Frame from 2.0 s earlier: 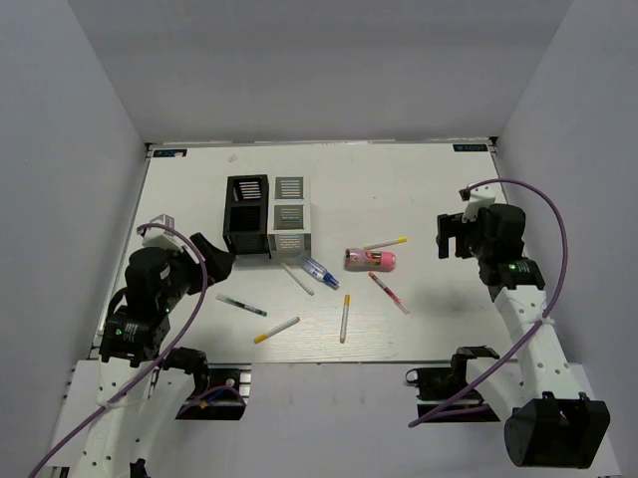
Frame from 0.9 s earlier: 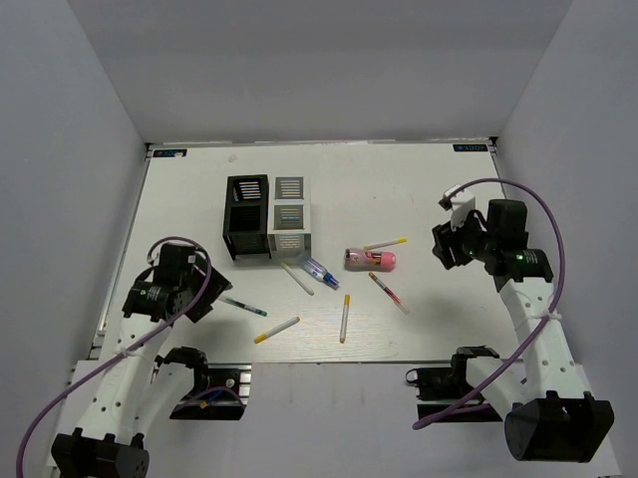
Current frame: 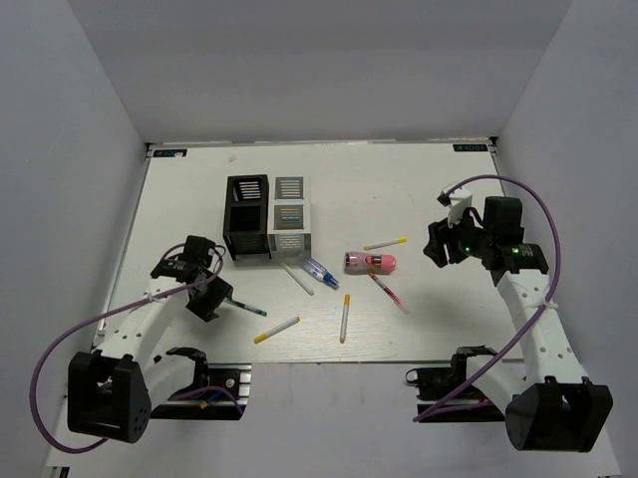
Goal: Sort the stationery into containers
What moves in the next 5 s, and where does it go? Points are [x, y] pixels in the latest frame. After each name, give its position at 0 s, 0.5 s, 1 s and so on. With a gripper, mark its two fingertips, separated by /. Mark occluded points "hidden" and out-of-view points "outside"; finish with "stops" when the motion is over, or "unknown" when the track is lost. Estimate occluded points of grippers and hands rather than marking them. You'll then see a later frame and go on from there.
green pen: [241, 305] [241, 305] [241, 305] [240, 302] [245, 252] [243, 190] hidden hidden hidden [241, 189] [241, 189]
robot's left gripper: [216, 314]/[228, 299] [226, 314]/[238, 299] [235, 308]/[240, 303] [235, 301]/[236, 300] [242, 249]/[243, 248] [238, 178]/[240, 177] [233, 169]/[235, 169] [238, 170]/[239, 170] [233, 181]/[255, 174] [213, 179]/[243, 169] [230, 270]/[257, 264]
robot's right gripper: [425, 250]/[442, 240] [424, 250]/[441, 240] [424, 251]/[441, 241] [422, 251]/[438, 241] [420, 252]/[431, 245] [418, 254]/[420, 252] [418, 254]/[420, 252] [417, 256]/[421, 252] [415, 258]/[421, 252] [399, 264]/[406, 255] [390, 287]/[401, 272]

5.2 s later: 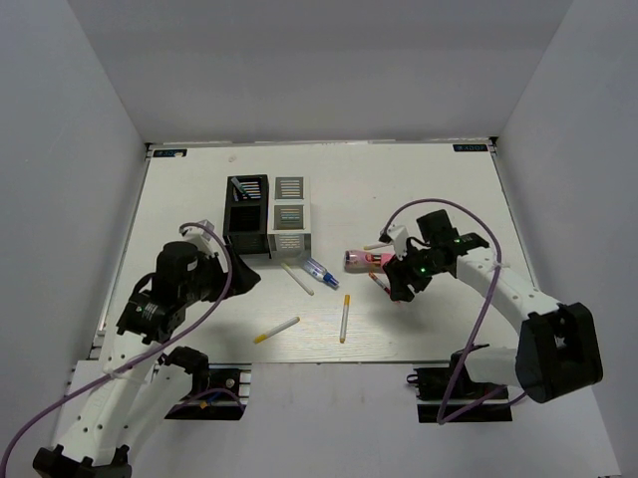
red pen: [389, 293] [389, 293] [386, 296] [378, 297] [356, 261] [289, 179] [248, 166] [237, 169] [240, 181] [243, 187] [243, 187]
robot's left gripper: [232, 282]/[258, 276] [231, 290]/[258, 283] [230, 294]/[257, 287] [230, 294]/[257, 287] [230, 292]/[257, 286] [229, 294]/[256, 288] [228, 296]/[255, 290] [228, 298]/[255, 290] [228, 303]/[256, 295] [241, 300]/[267, 294] [263, 299]/[290, 300]
robot's right gripper: [391, 297]/[403, 283] [383, 294]/[392, 285] [383, 288]/[385, 285] [374, 302]/[375, 301] [353, 260]/[353, 259] [279, 173]/[280, 171] [237, 156]/[238, 155] [232, 168]/[233, 167] [234, 172]/[240, 162] [272, 137]/[275, 133] [366, 200]/[381, 187]

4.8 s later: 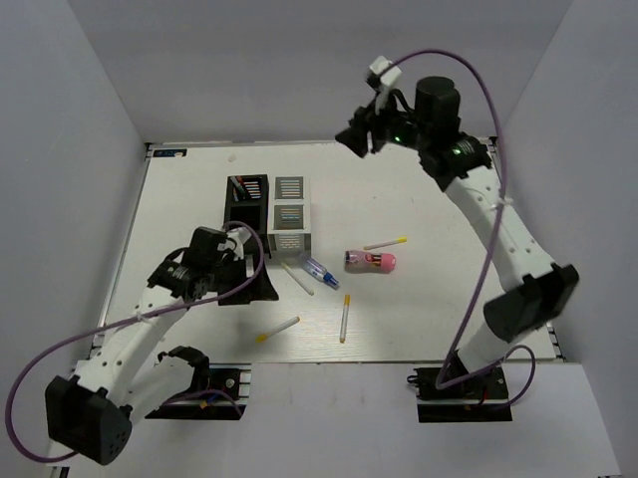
white marker with yellow cap: [277, 330] [277, 330] [277, 330] [277, 330] [279, 334] [297, 321] [333, 257] [318, 190] hidden hidden hidden
robot's left gripper: [251, 300]/[277, 297] [272, 300]/[299, 309] [278, 314]/[303, 330] [277, 319]/[293, 330] [284, 325]/[289, 328] [290, 323]/[294, 325] [339, 245]/[342, 246] [314, 179]/[318, 179] [287, 162]/[291, 162] [274, 167]/[291, 165] [267, 165]/[296, 162]
robot's right gripper: [334, 137]/[347, 124] [393, 229]/[404, 221] [403, 228]/[414, 221] [404, 236]/[414, 230] [405, 240]/[415, 235] [406, 244]/[417, 237] [410, 247]/[410, 247] [411, 251]/[411, 251] [412, 255]/[412, 255] [409, 258]/[417, 252] [409, 250]/[415, 240]

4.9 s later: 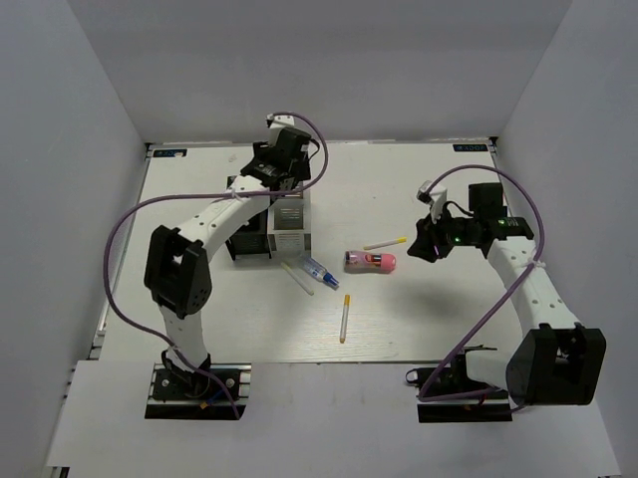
white marker with yellow cap: [385, 243] [385, 243] [385, 243] [385, 243] [385, 243] [385, 242] [384, 239] [371, 217] [330, 175] [282, 168] [280, 183]
robot's left gripper: [268, 171]/[296, 168] [246, 211]/[281, 210] [242, 271]/[274, 267] [240, 280]/[271, 275] [237, 286]/[268, 280] [236, 288]/[267, 281] [236, 288]/[267, 281] [239, 289]/[270, 282] [244, 290]/[274, 283] [245, 291]/[274, 283] [252, 292]/[281, 283]
robot's right gripper: [408, 251]/[415, 243] [407, 234]/[407, 220] [394, 245]/[390, 232] [387, 248]/[383, 235] [380, 252]/[375, 240] [379, 252]/[375, 242] [376, 246]/[376, 244] [366, 214]/[366, 212] [316, 161]/[316, 158] [274, 167]/[274, 165] [270, 170]/[273, 162]

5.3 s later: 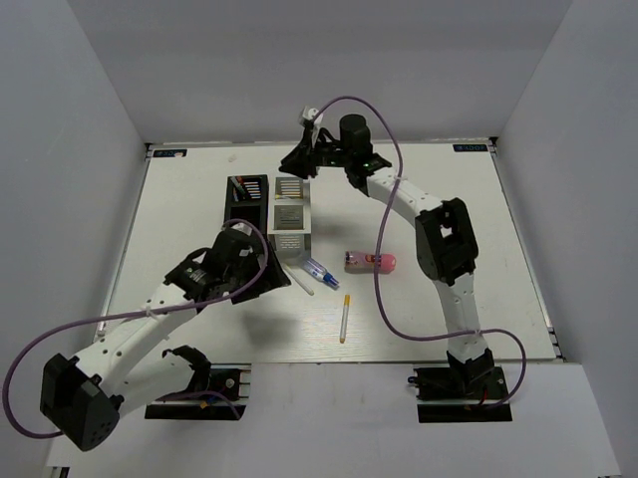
white marker with pale yellow cap: [297, 279] [297, 279] [297, 279] hidden hidden hidden hidden hidden [345, 221] [315, 171] [294, 177]
robot's left gripper: [260, 293]/[289, 282] [280, 291]/[299, 282] [289, 285]/[302, 278] [299, 285]/[310, 279] [298, 287]/[306, 282] [297, 290]/[308, 284] [303, 301]/[306, 300] [321, 315]/[324, 315] [344, 237]/[348, 236] [320, 176]/[322, 173] [308, 174]/[309, 171]
robot's right gripper: [280, 167]/[282, 161] [368, 167]/[371, 165] [398, 222]/[402, 218] [401, 223]/[405, 220] [404, 227]/[408, 223] [406, 226]/[410, 223] [406, 229]/[409, 225] [406, 233]/[410, 230] [408, 238]/[411, 235] [409, 242]/[412, 239] [410, 244]/[414, 241]

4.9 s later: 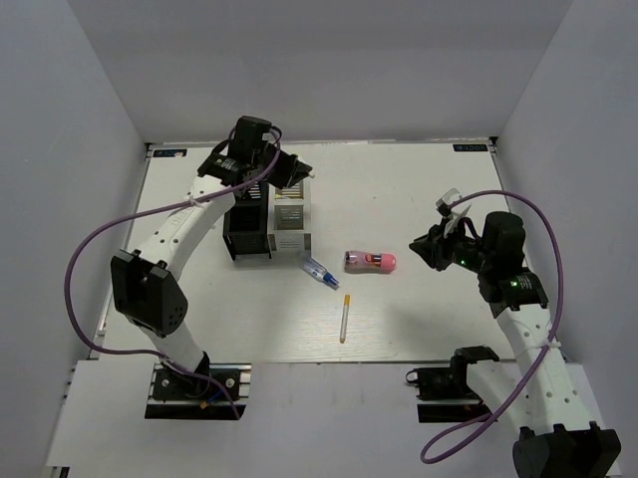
white marker with pale yellow cap: [295, 173] [291, 191] [290, 194] [290, 194] hidden [289, 196] stops
white marker with orange cap: [345, 319] [345, 319] [345, 319] [345, 319] [345, 319] [345, 319] [345, 319] [345, 319] [345, 319] [352, 316] [357, 303]
robot's left gripper: [308, 173]/[310, 169] [305, 191]/[306, 187] [303, 194]/[304, 191] [303, 194]/[304, 191] [301, 196]/[304, 185] [296, 169]/[308, 144] [262, 237]/[288, 226] [236, 281]/[264, 272] [227, 291]/[255, 280] [227, 294]/[255, 282] [233, 291]/[260, 281]
robot's right gripper: [410, 243]/[414, 240] [410, 245]/[414, 242] [410, 245]/[414, 242] [411, 245]/[414, 242] [412, 245]/[415, 242] [402, 255]/[417, 241] [377, 292]/[385, 279] [357, 309]/[368, 300] [336, 308]/[354, 301] [345, 301]/[347, 301] [345, 286]/[347, 284]

